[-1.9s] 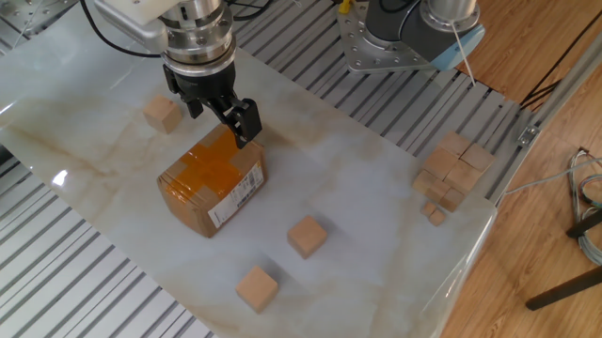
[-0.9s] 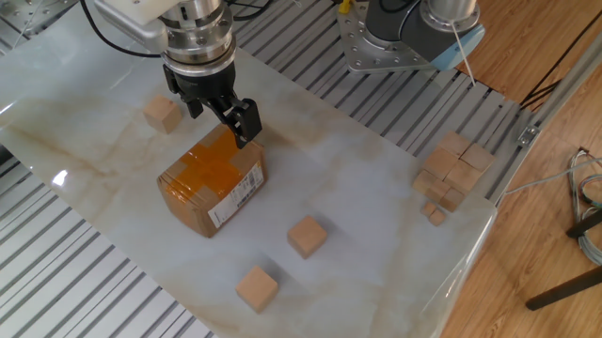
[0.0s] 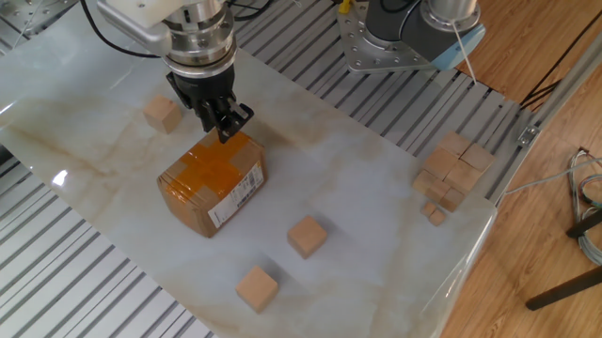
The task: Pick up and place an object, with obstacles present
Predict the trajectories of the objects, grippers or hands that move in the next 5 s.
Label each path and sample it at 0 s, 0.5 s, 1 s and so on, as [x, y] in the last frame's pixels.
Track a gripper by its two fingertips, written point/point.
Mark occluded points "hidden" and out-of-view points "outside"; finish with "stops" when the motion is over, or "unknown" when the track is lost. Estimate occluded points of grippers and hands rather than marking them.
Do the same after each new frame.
gripper: [226, 136]/[210, 125] [226, 135]/[208, 123] [228, 137]/[207, 124] [225, 140]/[201, 127] [232, 159]/[202, 143] [240, 179]/[208, 162] [246, 221]/[215, 202] [257, 243]/[224, 221] [265, 271]/[230, 243] [274, 294]/[238, 264] [276, 303]/[241, 274]

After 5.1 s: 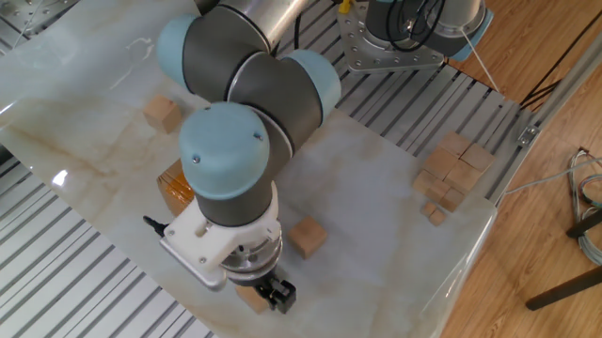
wooden cube: [257, 288] [257, 288] [256, 288] [257, 282] [255, 280] [251, 256] [243, 229] [226, 200] [218, 179] [196, 155] [177, 129]
gripper: [274, 303]/[240, 274] [273, 302]/[240, 275] [261, 298]/[246, 286] [253, 287]/[253, 286] [258, 279]/[257, 278] [251, 255]/[250, 255] [249, 231]/[248, 231] [226, 199]/[225, 199] [222, 184]/[221, 183] [182, 145]/[181, 144] [171, 126]/[170, 126]

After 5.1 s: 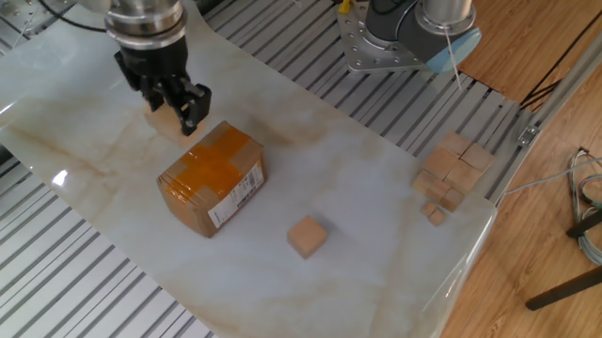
wooden cube: [173, 124] [154, 128] [131, 124] [134, 123] [129, 127] [123, 133] [124, 138] [126, 139] [125, 141] [124, 144] [125, 147]
gripper: [175, 122]/[174, 122] [153, 126]/[152, 126] [129, 125]/[129, 125] [138, 117]/[137, 117] [123, 133]/[122, 132] [121, 134]/[120, 133] [121, 140]/[121, 140] [124, 143]/[121, 142] [124, 146]/[119, 143] [131, 151]/[112, 142] [135, 153]/[106, 140]

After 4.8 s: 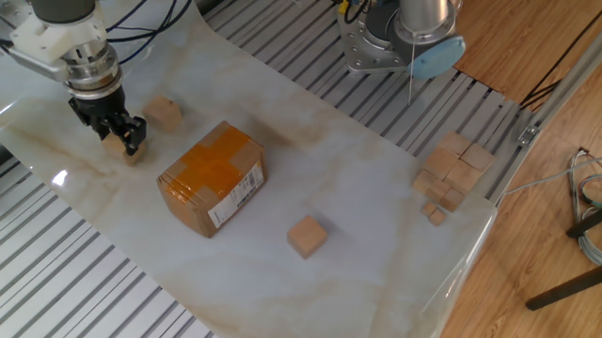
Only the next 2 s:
gripper: [134, 152]/[107, 140] [136, 151]/[106, 138] [136, 135]/[124, 130] [129, 128]/[128, 127] [137, 137]/[136, 136]

